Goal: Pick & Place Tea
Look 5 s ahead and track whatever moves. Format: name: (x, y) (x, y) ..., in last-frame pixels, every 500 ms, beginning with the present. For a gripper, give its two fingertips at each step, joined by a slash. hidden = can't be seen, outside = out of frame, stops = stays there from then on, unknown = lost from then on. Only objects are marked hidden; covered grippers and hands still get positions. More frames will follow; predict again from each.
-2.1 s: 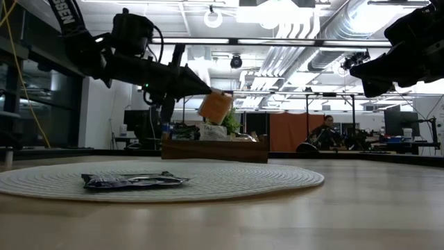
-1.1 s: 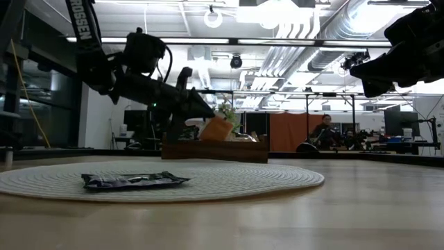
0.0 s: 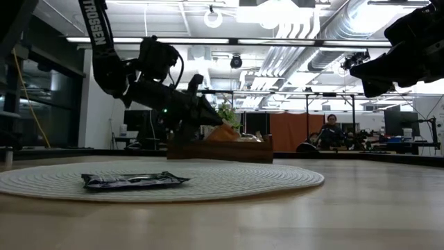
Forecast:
robot's left gripper: (221, 123)/(221, 123) (222, 122)/(222, 119) (222, 121)/(223, 106) (225, 107)/(226, 94) (222, 88)/(223, 87) (201, 94)/(202, 94) (203, 111)/(203, 111) (197, 125)/(197, 125) (199, 131)/(199, 131) (200, 127)/(200, 127) (200, 133)/(200, 133)

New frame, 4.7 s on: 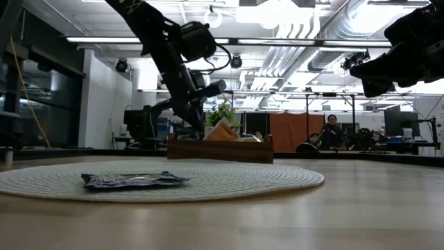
robot's left gripper: (200, 129)/(200, 129) (200, 133)/(200, 133) (204, 132)/(204, 132) (210, 136)/(210, 136) (199, 113)/(199, 113) (152, 80)/(152, 80) (130, 71)/(130, 71) (99, 97)/(99, 97) (171, 89)/(183, 75) (144, 139)/(167, 126) (159, 133)/(177, 126)

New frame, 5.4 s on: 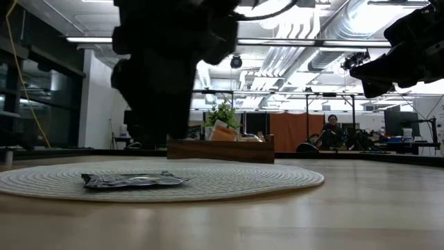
dark foil tea packet: (135, 181) (135, 181) (135, 181) (134, 180) (139, 178) (146, 173) (148, 164) (156, 113) (175, 73) (185, 83) (195, 114)
robot's left gripper: (154, 146)/(169, 141) (157, 152)/(169, 149) (156, 153)/(164, 146) (148, 173)/(165, 179) (149, 177)/(168, 184) (162, 189)/(173, 194) (166, 185)/(166, 185) (171, 118)/(171, 118) (184, 69)/(184, 69) (190, 74)/(190, 74) (200, 109)/(200, 109)

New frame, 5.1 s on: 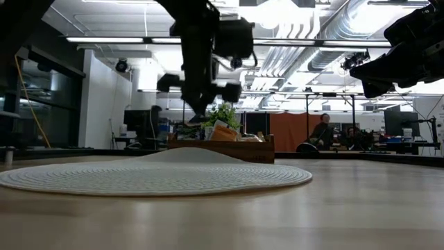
dark foil tea packet: (197, 120) (190, 129) (188, 133) stops
robot's left gripper: (200, 113)/(200, 113) (188, 123)/(188, 123) (189, 124)/(189, 124) (190, 127)/(190, 127) (188, 127)/(190, 127) (185, 125)/(192, 127) (185, 125)/(192, 127) (186, 123)/(192, 125) (190, 120)/(196, 122) (189, 113)/(196, 115) (198, 120)/(198, 120)

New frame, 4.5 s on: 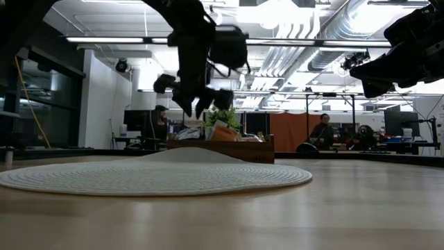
orange tea packet: (223, 136) (223, 136) (223, 136) (223, 136) (219, 137) (214, 139) stops
robot's left gripper: (189, 113)/(196, 115) (198, 120)/(198, 120) (193, 125)/(193, 125) (190, 130)/(190, 130) (193, 139)/(193, 139) (192, 129)/(192, 129) (193, 98)/(193, 98) (218, 65)/(218, 65) (229, 37)/(229, 37) (162, 30)/(162, 30) (121, 35)/(121, 35)

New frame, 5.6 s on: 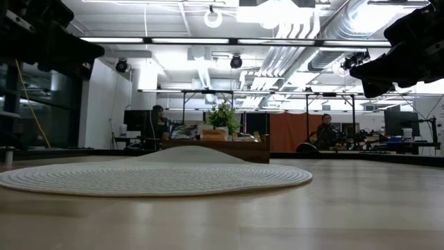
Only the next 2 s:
robot's left gripper: (103, 50)/(103, 50) (97, 33)/(97, 33) (105, 57)/(105, 57) stops

